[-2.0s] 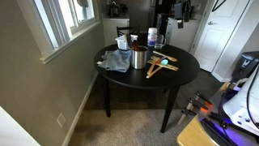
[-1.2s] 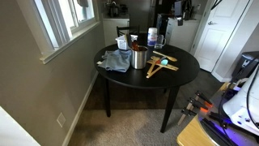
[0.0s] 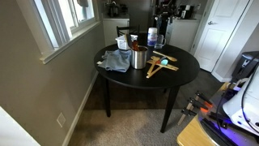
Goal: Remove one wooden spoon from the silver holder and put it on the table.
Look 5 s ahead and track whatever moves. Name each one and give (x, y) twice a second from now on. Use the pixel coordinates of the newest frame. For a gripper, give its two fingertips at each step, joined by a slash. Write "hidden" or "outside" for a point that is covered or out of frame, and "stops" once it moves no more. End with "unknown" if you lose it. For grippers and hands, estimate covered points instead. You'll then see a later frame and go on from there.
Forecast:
gripper: (171, 23)/(158, 24) (169, 22)/(156, 23) (168, 22)/(156, 23) (160, 28)/(148, 29) (153, 31)/(142, 32) (148, 30)/(137, 31) (144, 30)/(132, 30) (144, 30)/(133, 30) (140, 36)/(130, 36) (134, 31)/(123, 30) (130, 33)/(120, 31)

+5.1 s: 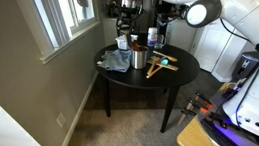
light wooden spoon: (133, 49) (133, 49) (133, 49) (133, 49) (134, 48) (134, 47) (133, 45) (133, 40) (135, 31) (141, 25) (145, 24)
black turner: (133, 48) (133, 48) (133, 48) (134, 48) (134, 47) (133, 47) (132, 47) (132, 46) (139, 44) (143, 45) (141, 47)
gripper: (131, 34)/(120, 33) (135, 36)/(124, 36) (137, 37)/(126, 37) (135, 37)/(127, 37) (132, 38)/(130, 38) (131, 34)/(130, 34) (131, 31)/(130, 31) (131, 25)/(130, 25) (133, 16)/(131, 16) (139, 10)/(138, 10) (142, 8)/(141, 8)

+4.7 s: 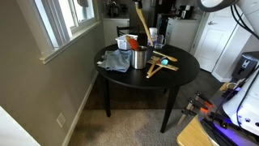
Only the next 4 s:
light wooden spoon: (144, 25) (146, 23) (151, 27) (156, 35) (159, 44) (159, 48) (159, 52) (160, 59) (160, 64)
gripper: (141, 8)/(140, 9) (143, 8)/(142, 8) (147, 12)/(146, 13) (152, 23)/(151, 23) (155, 32)/(153, 32) (158, 33)/(157, 33) (157, 35)/(155, 35) (159, 35)/(152, 34) (161, 33)/(150, 33)

